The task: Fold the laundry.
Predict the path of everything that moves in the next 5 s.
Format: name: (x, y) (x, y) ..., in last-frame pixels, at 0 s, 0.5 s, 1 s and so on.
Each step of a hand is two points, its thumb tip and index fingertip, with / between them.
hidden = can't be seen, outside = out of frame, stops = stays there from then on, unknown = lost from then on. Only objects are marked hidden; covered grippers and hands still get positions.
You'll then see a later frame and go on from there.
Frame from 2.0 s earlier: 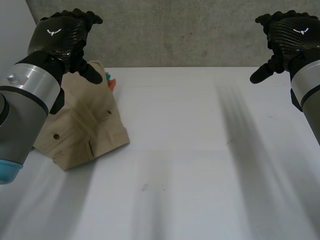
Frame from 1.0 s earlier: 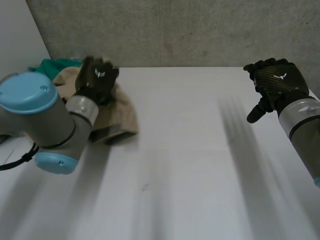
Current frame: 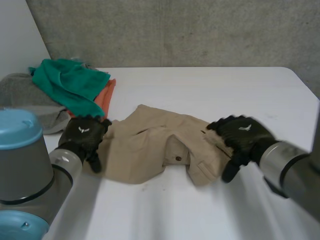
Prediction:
khaki shorts: (160, 145) (164, 97) (185, 134) (189, 146) (189, 146) (182, 132) (158, 88) (162, 106) (165, 148) (165, 155) (165, 155)
left robot hand: (98, 170)/(110, 122) (72, 64)/(72, 39) (113, 79)/(115, 37) (132, 149)/(143, 103) (128, 169)/(141, 132) (113, 117)/(121, 90) outside (106, 36)/(110, 17) (109, 71)/(116, 27) (109, 201)/(127, 147) (114, 235)/(130, 197)
right robot hand: (226, 179)/(209, 127) (248, 74)/(241, 44) (228, 93)/(223, 55) (247, 146)/(227, 107) (247, 167)/(225, 135) (248, 124)/(233, 97) outside (249, 64)/(243, 40) (236, 100)/(223, 60) (242, 163)/(221, 133) (241, 171)/(226, 154)

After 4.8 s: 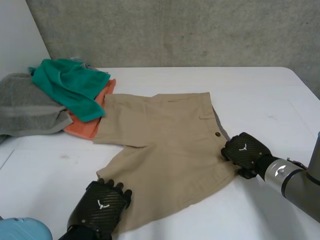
khaki shorts: (165, 155) (166, 156) (176, 156) (188, 152) (191, 133) (193, 124) (198, 128) (194, 137) (193, 140) stops
left robot hand: (110, 238)/(129, 193) (120, 231)/(133, 203) (115, 219)/(130, 182) (117, 170)/(129, 137) (128, 107)/(136, 78) (135, 101)/(142, 65) (137, 130)/(144, 82) (127, 115)/(133, 63) (157, 128)/(167, 82) (173, 152)/(184, 111) (172, 150)/(189, 102)
right robot hand: (240, 173)/(224, 155) (243, 169)/(229, 152) (262, 173)/(246, 155) (271, 154)/(257, 137) (256, 119)/(245, 98) (252, 118)/(245, 97) (266, 142)/(261, 126) (210, 140)/(186, 111) (208, 138)/(189, 101) (221, 141)/(207, 103) (225, 157)/(216, 118)

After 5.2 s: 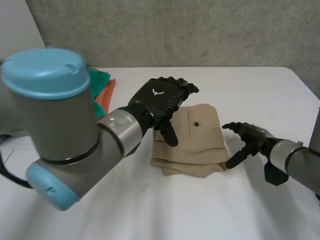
khaki shorts: (190, 141) (211, 122) (233, 104) (262, 103) (292, 102) (298, 101) stops
green towel: (72, 87) (72, 87) (72, 87) (72, 87) (72, 87) (72, 86) (89, 74) (124, 77) (148, 126) (151, 135) (163, 133)
left robot hand: (174, 144)/(197, 90) (180, 134)/(204, 75) (186, 124)/(211, 60) (193, 117)/(217, 49) (200, 111)/(224, 39) (91, 78)/(98, 36) (77, 59)/(82, 44) (111, 42)/(117, 24) (119, 126)/(130, 82) (100, 132)/(113, 85) (88, 120)/(100, 79)
right robot hand: (229, 166)/(223, 127) (246, 134)/(243, 107) (263, 101)/(263, 88) outside outside (248, 122)/(227, 78) (245, 155)/(218, 113) (247, 148)/(225, 103) (240, 165)/(216, 121) (206, 169)/(188, 138) (195, 146)/(185, 125)

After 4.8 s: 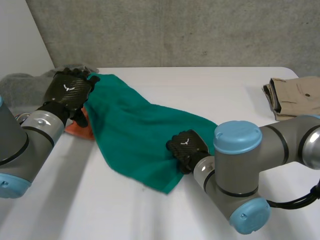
green towel: (150, 135) (183, 129) (213, 118) (226, 90) (229, 95) (209, 110) (189, 124) (192, 133) (211, 137) (201, 57) (184, 99)
left robot hand: (85, 125)/(98, 79) (93, 114)/(103, 79) (104, 114)/(113, 85) (128, 144)/(138, 104) (134, 124)/(136, 105) (134, 104)/(138, 82) (135, 83)/(140, 59) (132, 83)/(138, 60) (126, 97)/(134, 77) (111, 60)/(118, 39) (109, 123)/(116, 104)
right robot hand: (182, 170)/(169, 148) (216, 110)/(208, 90) (247, 53)/(244, 36) (270, 13)/(265, 2) (279, 14)/(274, 9) (259, 66)/(254, 55) (240, 117)/(234, 102) (253, 124)/(244, 108) (289, 102)/(273, 88) (290, 51)/(279, 33) (269, 119)/(259, 101)

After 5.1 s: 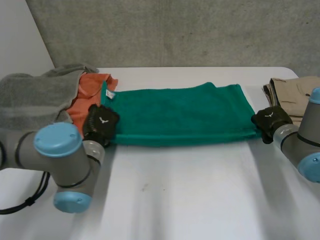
green towel: (181, 115) (185, 136) (190, 142) (196, 143) (196, 143) (217, 147) (211, 149) (196, 151) (182, 153) (182, 153) (191, 150)
left robot hand: (110, 142)/(117, 122) (86, 164)/(96, 146) (96, 143)/(105, 123) (114, 111)/(121, 89) (109, 138)/(120, 98) (107, 142)/(119, 94) (110, 140)/(123, 90) (114, 138)/(127, 88) (118, 137)/(132, 85) (118, 143)/(130, 87) (123, 139)/(136, 82)
right robot hand: (264, 139)/(254, 121) (296, 164)/(277, 145) (287, 143)/(272, 122) (269, 110)/(258, 88) (285, 153)/(268, 118) outside outside outside (234, 149)/(218, 127) (232, 190)/(218, 151) (241, 147)/(230, 122)

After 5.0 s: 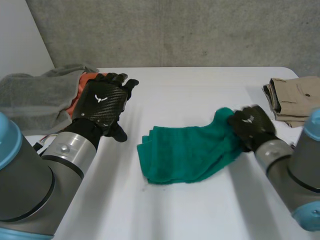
green towel: (191, 150) (170, 155) (170, 155) (170, 155) (170, 155) (166, 149) (208, 90) (286, 82) (305, 90) stops
left robot hand: (123, 139)/(136, 82) (126, 120)/(138, 62) (154, 164)/(157, 120) (150, 150)/(160, 100) (152, 144)/(167, 94) (154, 141)/(171, 90) (163, 114)/(181, 57) (182, 112)/(203, 51) (198, 124)/(224, 61) (155, 118)/(176, 69) (99, 107)/(111, 77)
right robot hand: (241, 147)/(230, 122) (180, 154)/(159, 107) (195, 170)/(184, 130) (199, 166)/(182, 122) (190, 176)/(169, 134) (180, 172)/(164, 141) (221, 90)/(211, 65) (302, 85)/(299, 64) outside outside outside

